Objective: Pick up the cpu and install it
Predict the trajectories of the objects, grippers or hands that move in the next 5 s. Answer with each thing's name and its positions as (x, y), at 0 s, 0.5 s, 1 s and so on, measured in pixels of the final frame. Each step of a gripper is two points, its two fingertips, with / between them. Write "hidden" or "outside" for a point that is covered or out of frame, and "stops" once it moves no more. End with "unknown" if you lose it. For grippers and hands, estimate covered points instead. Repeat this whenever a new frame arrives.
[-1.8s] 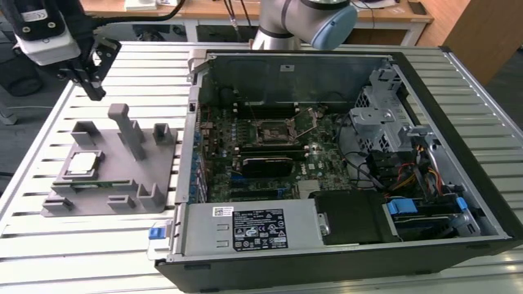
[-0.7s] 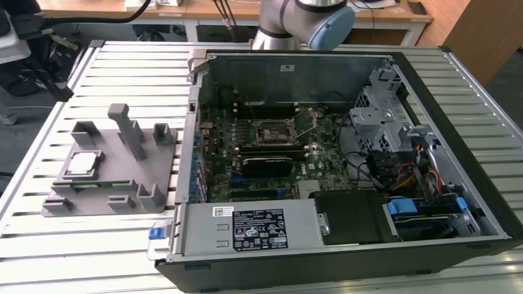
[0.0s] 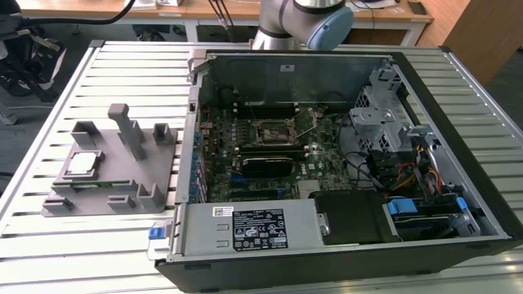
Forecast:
gripper: (56, 102)/(55, 102) (48, 103)/(47, 103) (47, 103)/(46, 103) (47, 104)/(47, 104) (49, 108)/(48, 108) (51, 112)/(46, 112) (60, 116)/(41, 116) (67, 119)/(39, 119) (70, 122)/(39, 122) (72, 124)/(41, 124) (73, 126)/(42, 127)

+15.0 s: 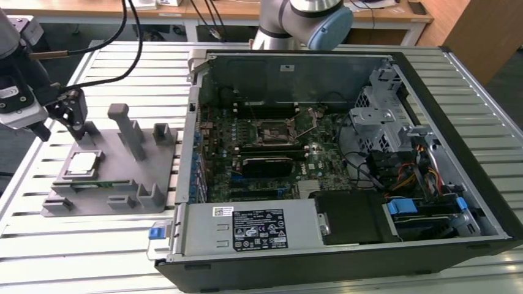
gripper: (81, 139)/(52, 140) (82, 143)/(53, 145) (84, 142)/(55, 144) (86, 142)/(57, 144) (90, 144)/(57, 145) (91, 147)/(58, 149) (92, 150)/(60, 152) (95, 154)/(62, 155) (99, 158)/(62, 159) (100, 160)/(64, 160) (101, 162)/(65, 162)

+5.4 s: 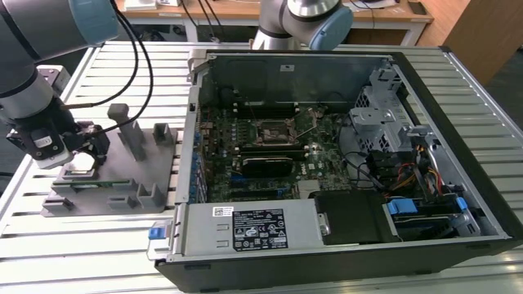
gripper: (102, 164)/(66, 164) (100, 166)/(68, 166) (99, 166)/(67, 166) (96, 167)/(73, 167) (96, 167)/(73, 167) (96, 167)/(73, 167) (95, 165)/(72, 166) (95, 165)/(71, 165) (94, 163)/(70, 163) stops

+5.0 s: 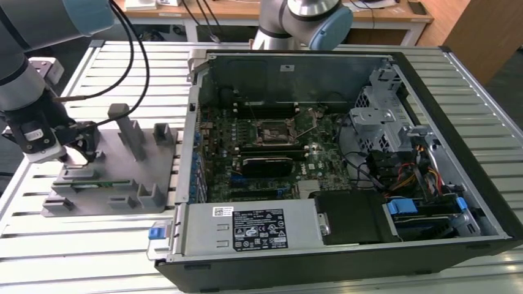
silver square CPU: (77, 156) (76, 155) (74, 154) (73, 153) (72, 151) (71, 150) (70, 149) (69, 147) (68, 146) stops
gripper: (92, 161)/(68, 161) (91, 160)/(68, 161) (91, 160)/(67, 160) (90, 159)/(66, 159) (89, 157)/(65, 157) (88, 156)/(64, 156) (87, 155)/(63, 155) (87, 154)/(62, 154) (86, 153)/(61, 153) stops

